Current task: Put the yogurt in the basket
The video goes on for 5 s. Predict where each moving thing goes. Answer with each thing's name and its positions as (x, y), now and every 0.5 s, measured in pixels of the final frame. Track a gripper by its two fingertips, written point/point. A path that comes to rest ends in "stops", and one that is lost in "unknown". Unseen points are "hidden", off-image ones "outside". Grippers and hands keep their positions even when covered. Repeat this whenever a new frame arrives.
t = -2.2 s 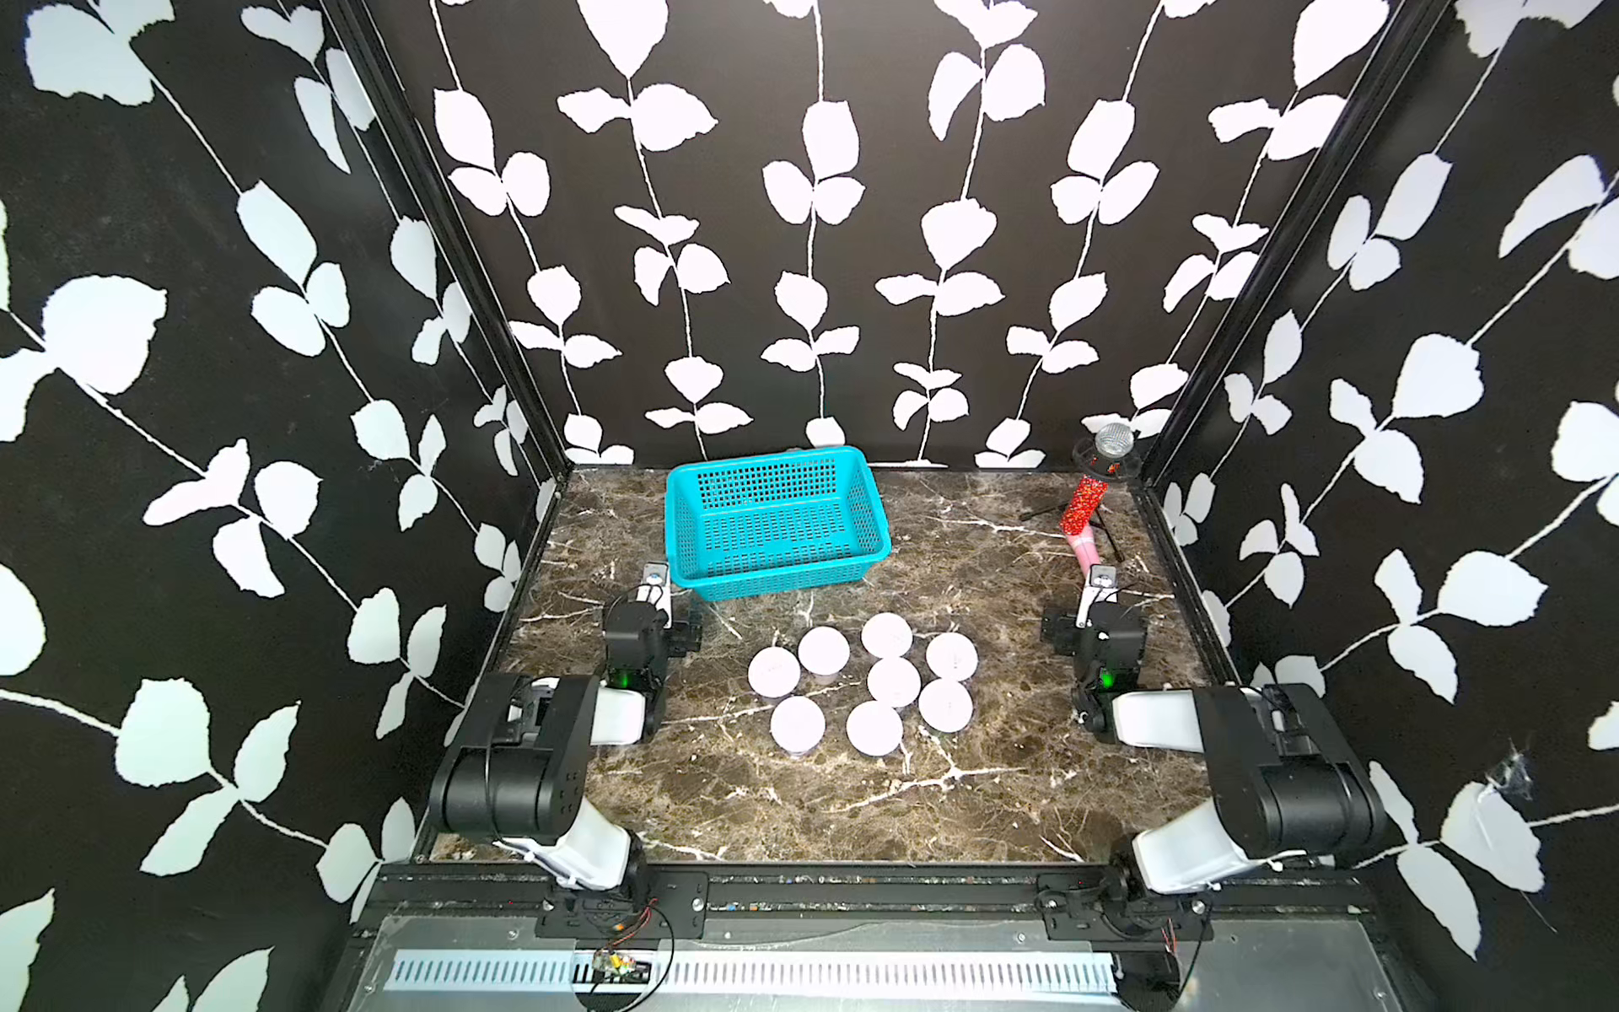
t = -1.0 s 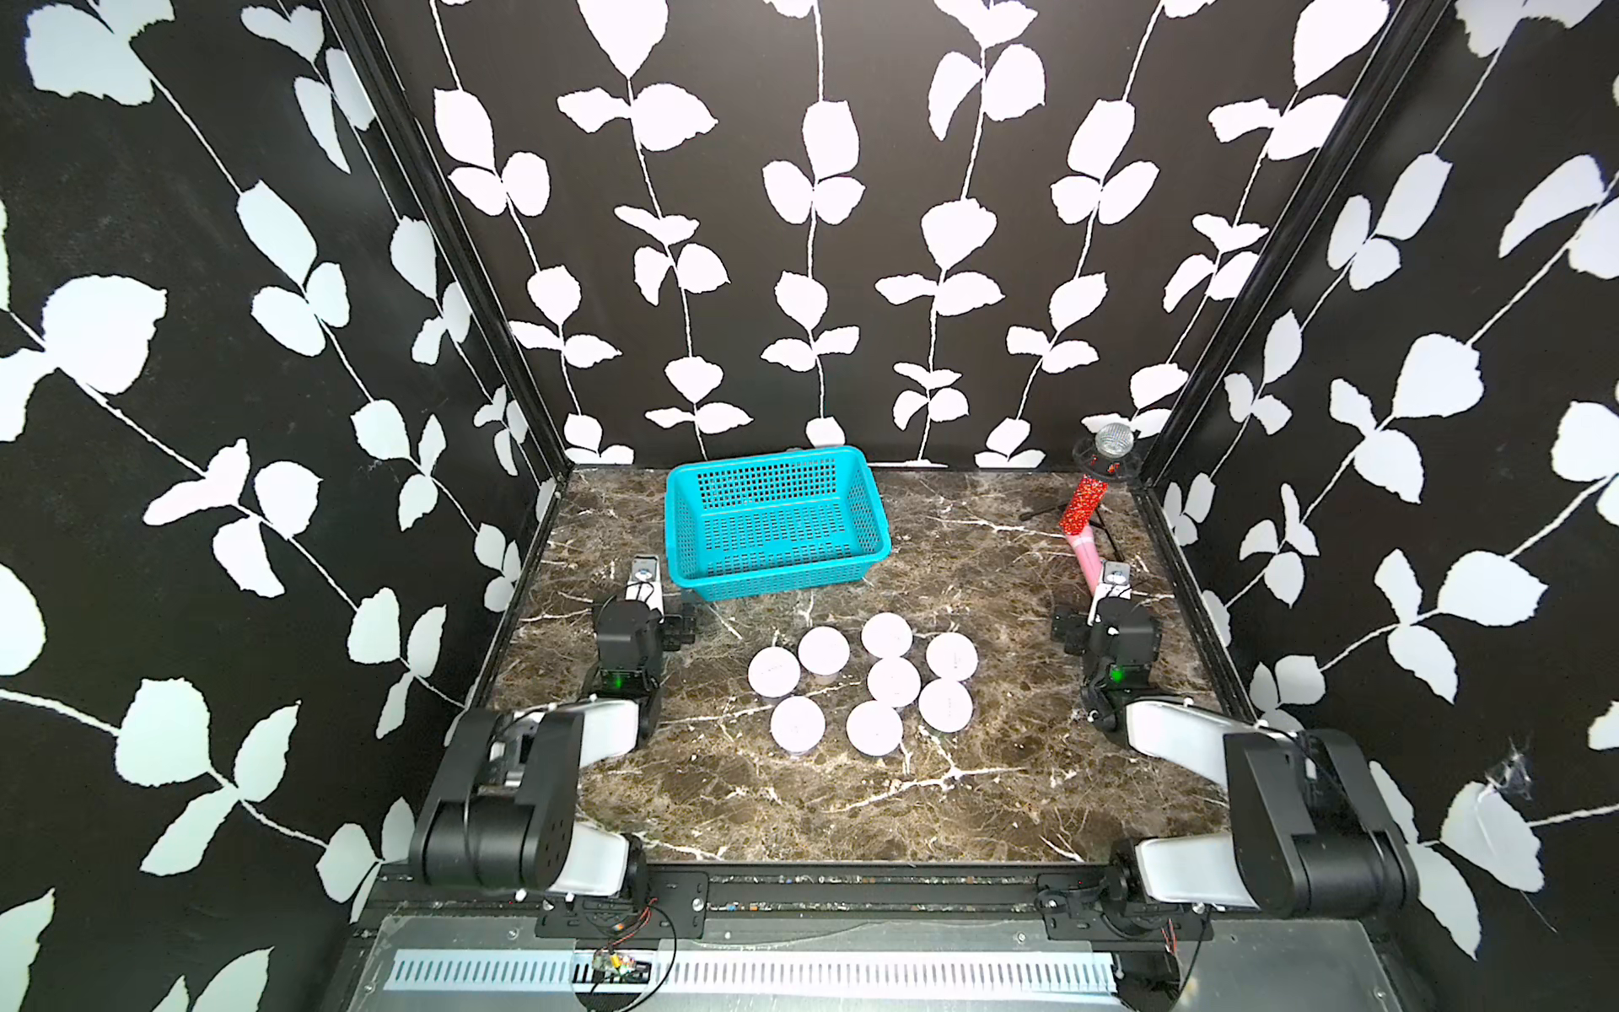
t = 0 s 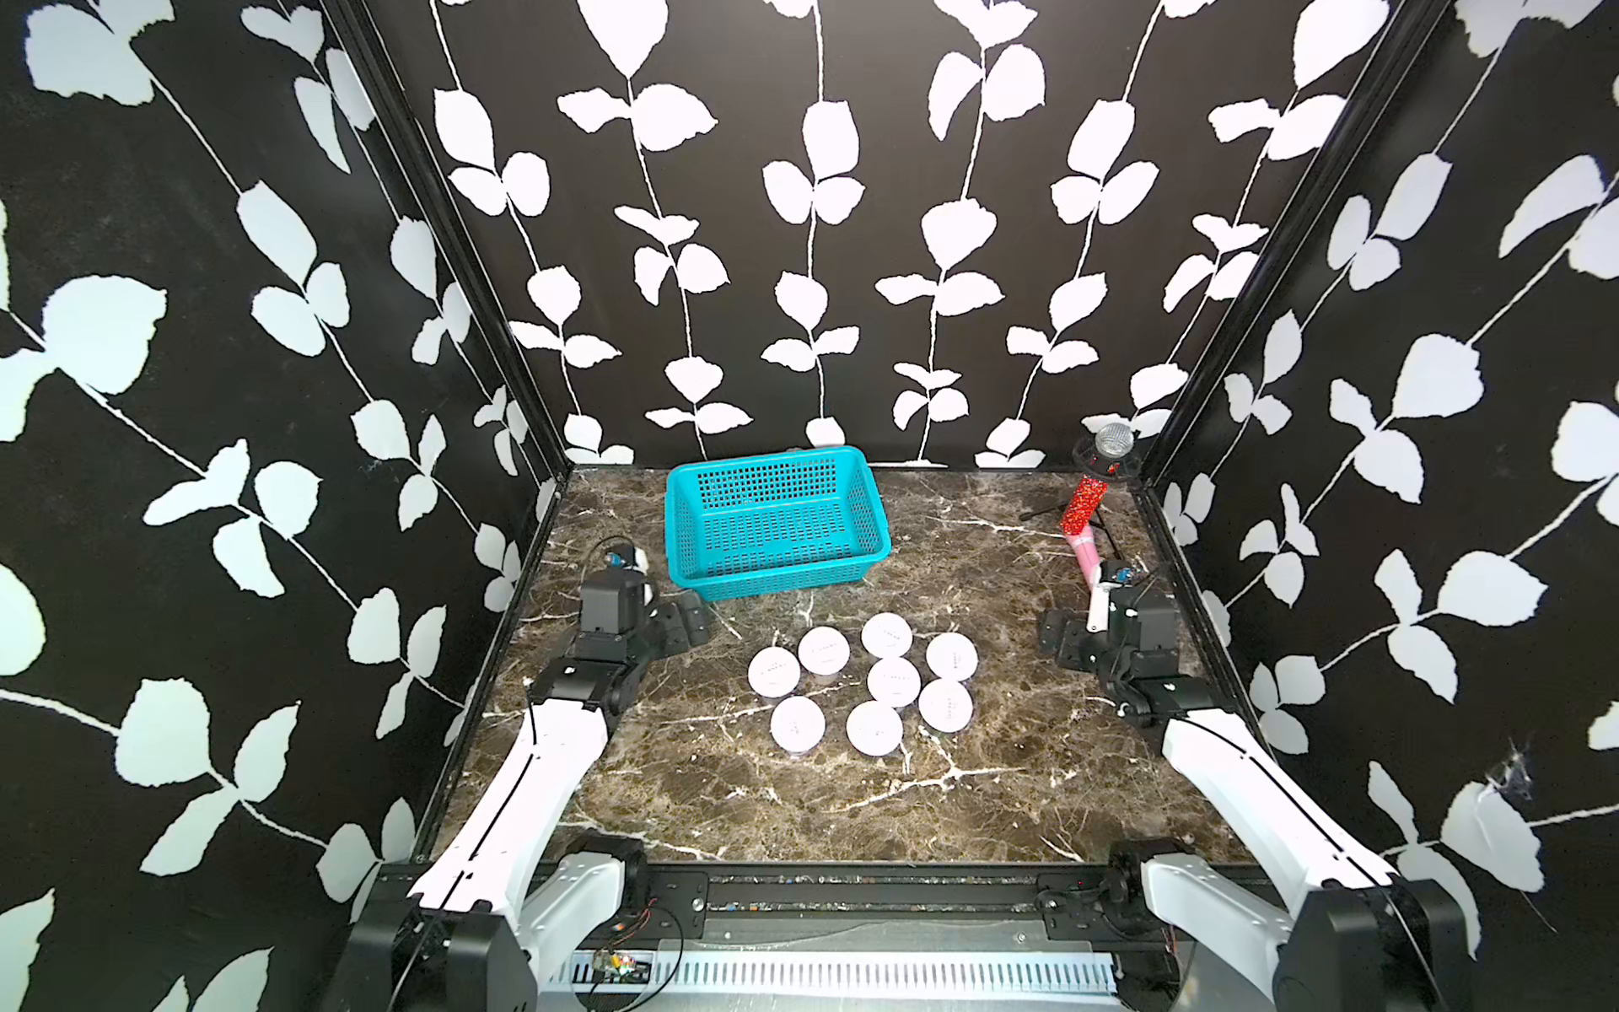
white yogurt cup: (774, 673) (774, 673) (774, 673) (774, 673) (774, 673) (774, 673) (765, 643) (750, 592) (734, 541) (721, 530) (716, 549)
left gripper: (645, 607)/(708, 617) (706, 632)/(764, 648) (743, 652)/(798, 669) (747, 659)/(799, 678) (750, 660)/(799, 681) (753, 662)/(796, 681) (744, 635)/(785, 651) (728, 588)/(770, 603) (712, 541)/(754, 554) (700, 529)/(743, 538) (696, 545)/(740, 553)

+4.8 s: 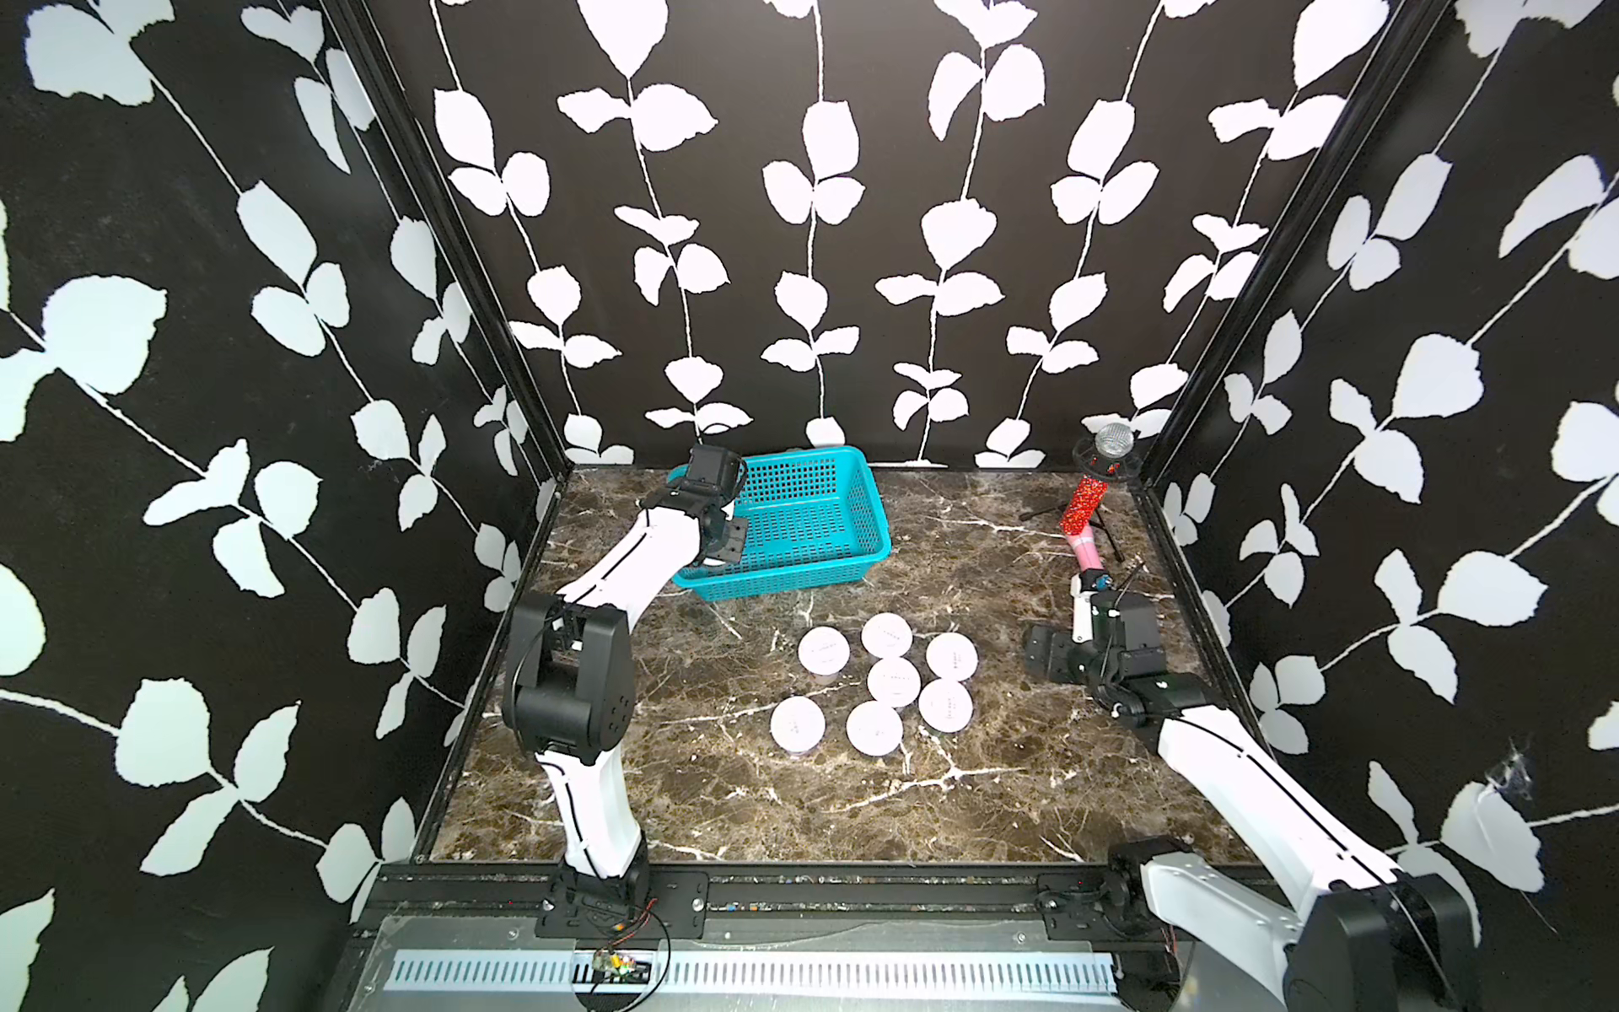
left gripper: (698, 541)/(741, 549) (693, 552)/(739, 559) (693, 553)/(740, 561) (688, 552)/(746, 559) (675, 539)/(736, 546) (660, 562)/(724, 572) (658, 567)/(721, 578) stops
right gripper: (1025, 645)/(1085, 640) (1025, 648)/(1085, 643) (1026, 648)/(1087, 643) (1027, 648)/(1088, 643) (1019, 640)/(1080, 635) (976, 638)/(1035, 625) (953, 648)/(1008, 631) (931, 658)/(982, 636) (926, 664)/(976, 642) stops

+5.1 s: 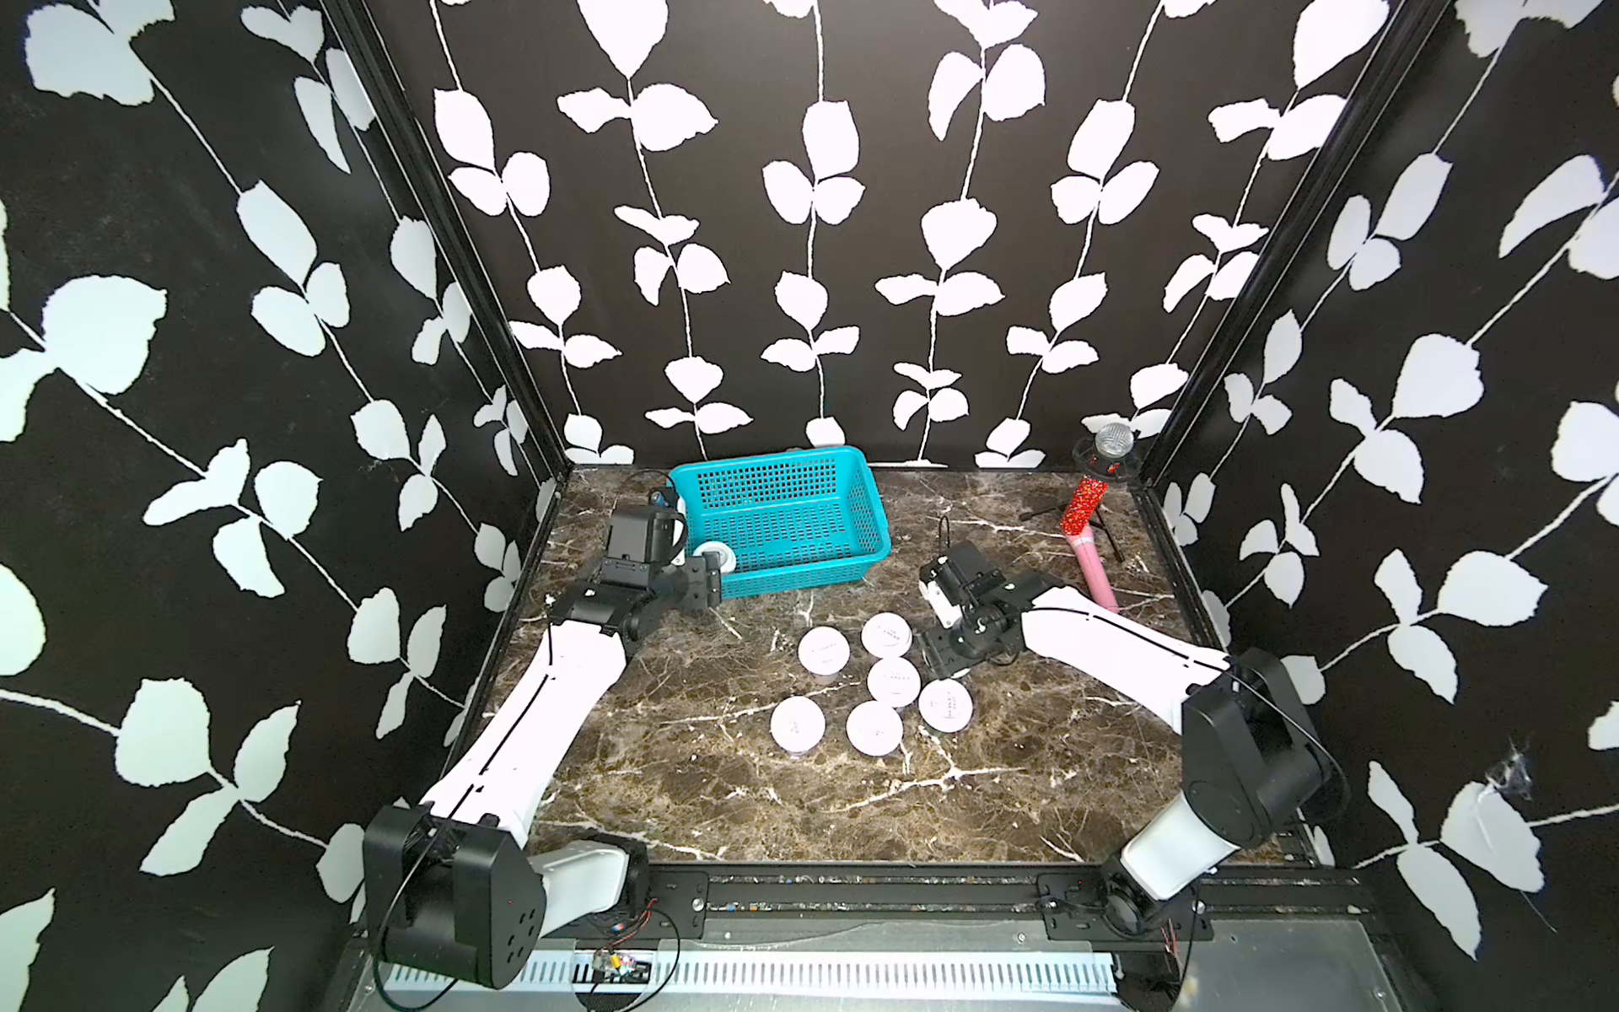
teal plastic basket: (777, 521) (777, 521) (777, 521) (777, 521) (777, 519) (818, 519) (864, 524) (885, 529) stops
white yogurt cup: (713, 559) (713, 559) (713, 559) (713, 559) (713, 557) (750, 552) (798, 554) (817, 559) stops
white yogurt cup: (949, 655) (952, 644) (967, 630) (971, 627) (969, 625) (951, 606) (906, 553) (877, 534) (868, 539) (866, 548) (865, 557)
left gripper: (655, 574)/(718, 584) (644, 571)/(707, 581) (596, 563)/(656, 566) (621, 551)/(671, 551) (640, 547)/(673, 545) (694, 539)/(714, 539) (745, 537)/(765, 539) (764, 539)/(782, 541) stops
right gripper: (928, 665)/(969, 643) (935, 654)/(975, 634) (949, 640)/(989, 620) (954, 637)/(994, 617) (954, 635)/(994, 615) (936, 616)/(976, 598) (893, 563)/(934, 545) (862, 544)/(902, 524) (850, 549)/(890, 529) (849, 557)/(888, 536) (847, 564)/(885, 544)

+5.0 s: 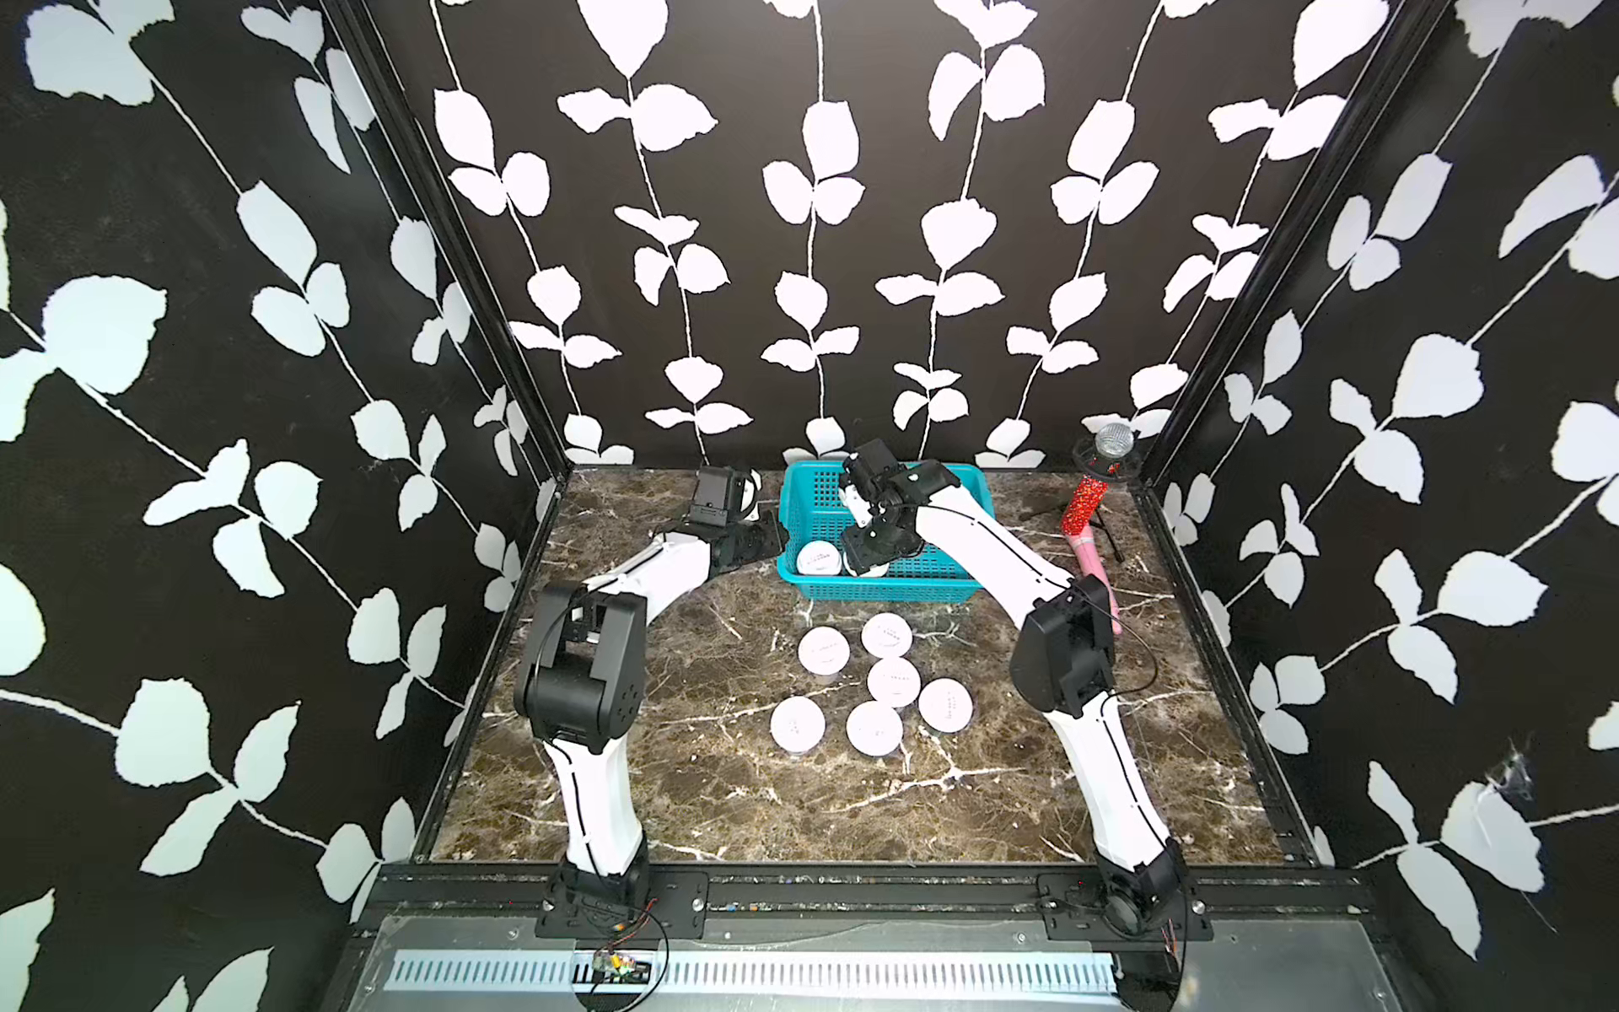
left gripper: (764, 541)/(784, 544) (767, 543)/(785, 546) (769, 544)/(787, 549) (751, 545)/(788, 553) (729, 531)/(784, 541) (769, 576)/(824, 592) (797, 617)/(850, 641) (799, 634)/(852, 659) stops
right gripper: (847, 564)/(885, 544) (845, 568)/(888, 545) (842, 572)/(890, 546) (853, 561)/(907, 540) (893, 559)/(949, 544) (933, 603)/(991, 592) (949, 616)/(1007, 606) stops

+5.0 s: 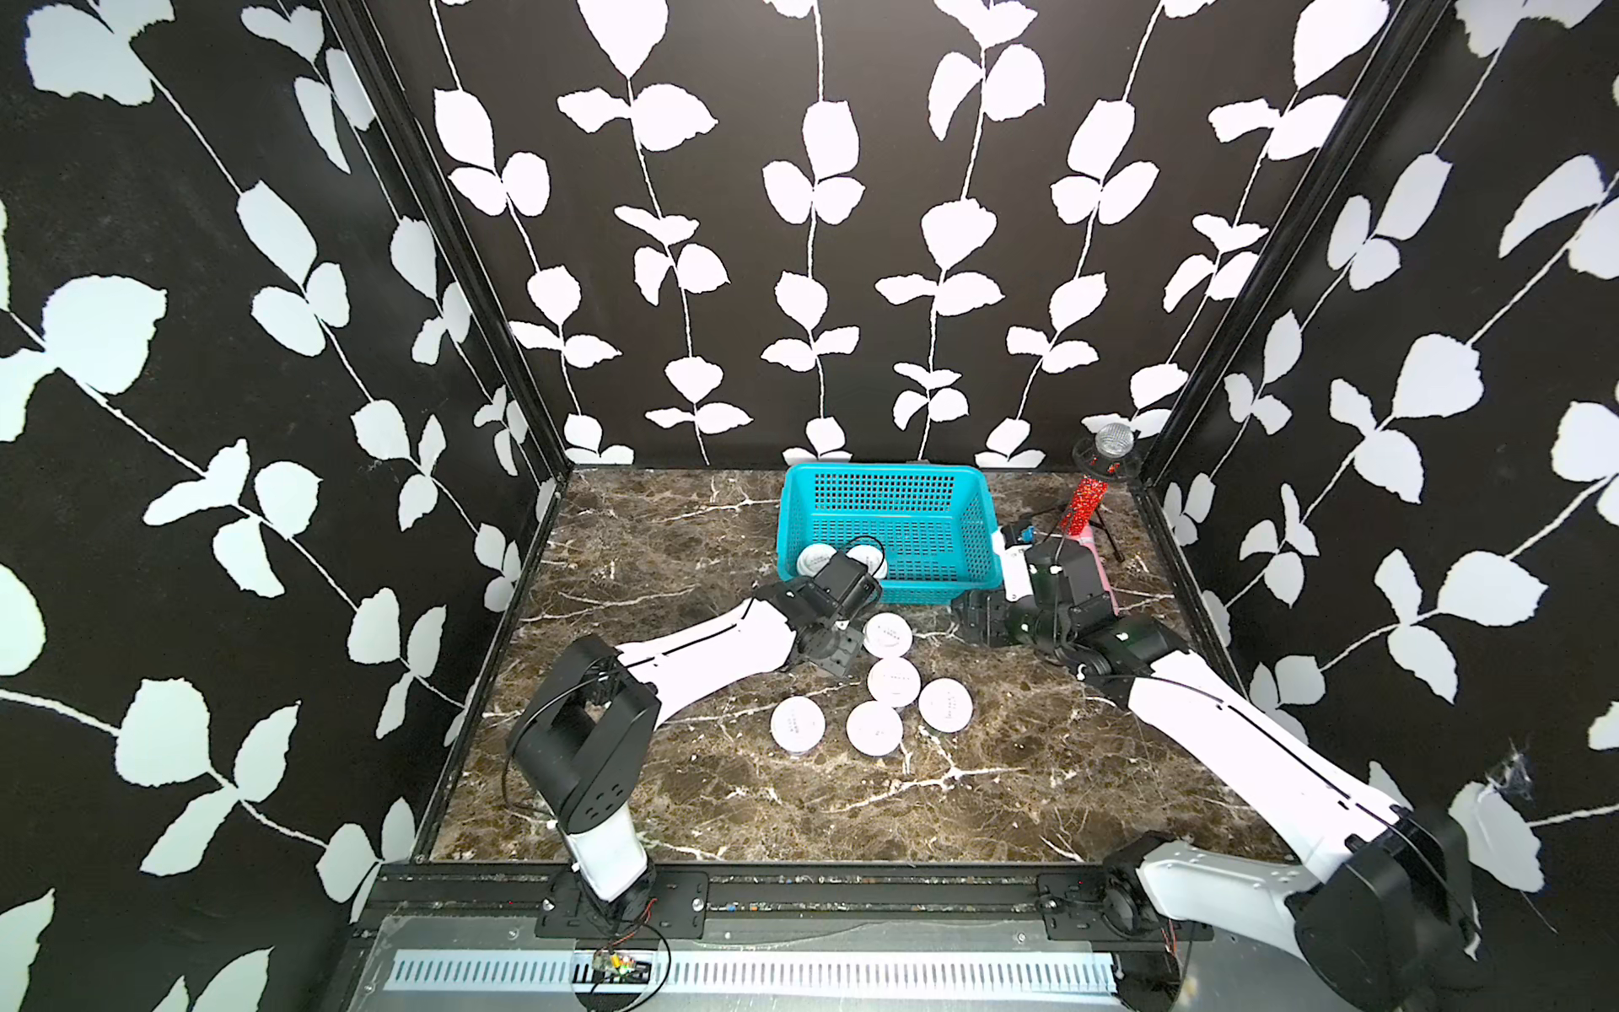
white yogurt cup: (822, 650) (822, 634) (822, 617) (844, 583) (891, 536) (910, 529) (913, 537) (912, 552) stops
left gripper: (804, 640)/(845, 663) (803, 625)/(844, 647) (802, 611)/(843, 632) (823, 579)/(863, 600) (868, 536)/(907, 556) (888, 529)/(926, 549) (893, 536)/(931, 556) (893, 547)/(931, 567) stops
right gripper: (951, 617)/(1009, 607) (953, 618)/(1011, 608) (955, 619)/(1013, 609) (961, 622)/(1019, 612) (974, 626)/(1032, 617) (987, 629)/(1045, 621) stops

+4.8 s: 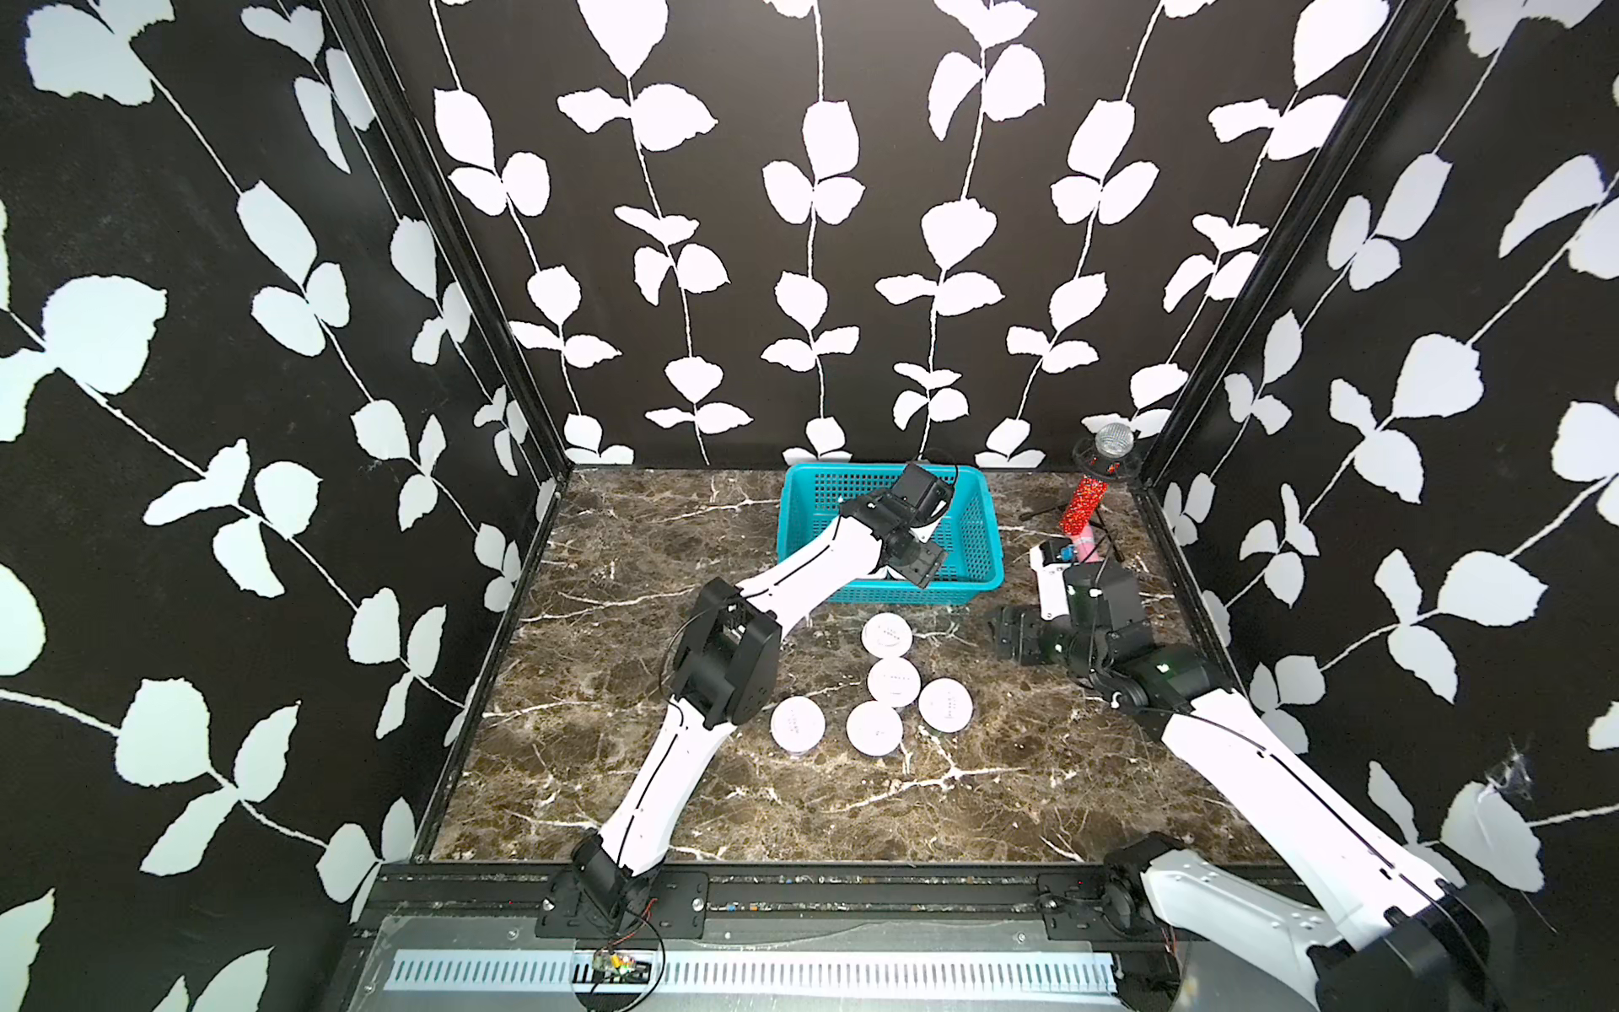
left gripper: (888, 549)/(939, 574) (890, 541)/(941, 567) (799, 530)/(854, 549) (730, 592)/(788, 606) (710, 613)/(768, 626) stops
right gripper: (992, 632)/(1050, 625) (987, 632)/(1045, 625) (958, 637)/(1016, 625) (906, 640)/(962, 623) (870, 640)/(923, 618) (864, 643)/(915, 619) (863, 647)/(913, 622) (860, 648)/(911, 622) (860, 648)/(911, 622) (862, 646)/(906, 622) (853, 636)/(894, 613)

